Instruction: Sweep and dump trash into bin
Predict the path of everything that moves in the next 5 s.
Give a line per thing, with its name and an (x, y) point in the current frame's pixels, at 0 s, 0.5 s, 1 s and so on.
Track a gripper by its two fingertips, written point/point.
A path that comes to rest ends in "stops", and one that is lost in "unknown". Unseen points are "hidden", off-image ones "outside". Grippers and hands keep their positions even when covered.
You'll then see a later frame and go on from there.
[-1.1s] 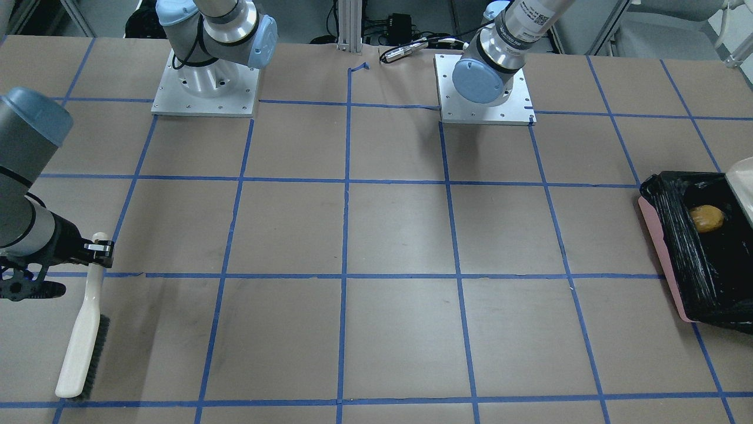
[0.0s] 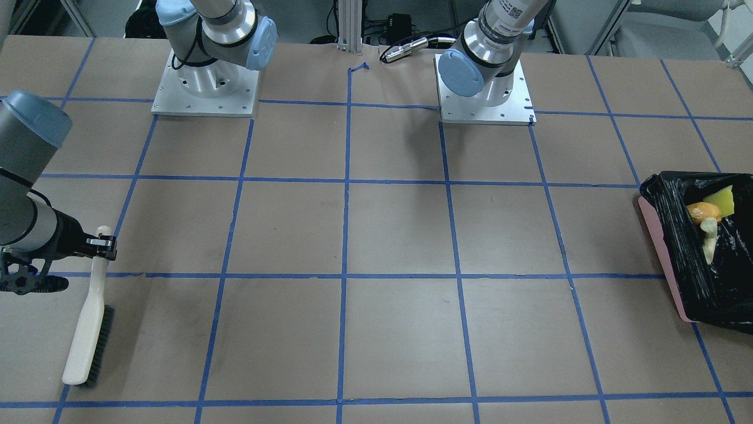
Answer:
white dustpan: hidden hidden (682, 236) (590, 260) (497, 285) (487, 306) (492, 324) stops
robot's left gripper: outside outside outside (604, 276)/(600, 259) (561, 296)/(559, 280) (570, 311)/(567, 294) (569, 328)/(565, 311) (557, 332)/(551, 307) (536, 313)/(522, 266) (537, 203)/(498, 161) (543, 107)/(487, 83)
robot's right gripper: (113, 255)/(100, 255) (122, 254)/(84, 253) (103, 239)/(51, 235) (88, 190)/(32, 180) (156, 170)/(99, 158) (213, 163)/(155, 154) (217, 163)/(160, 155) stops

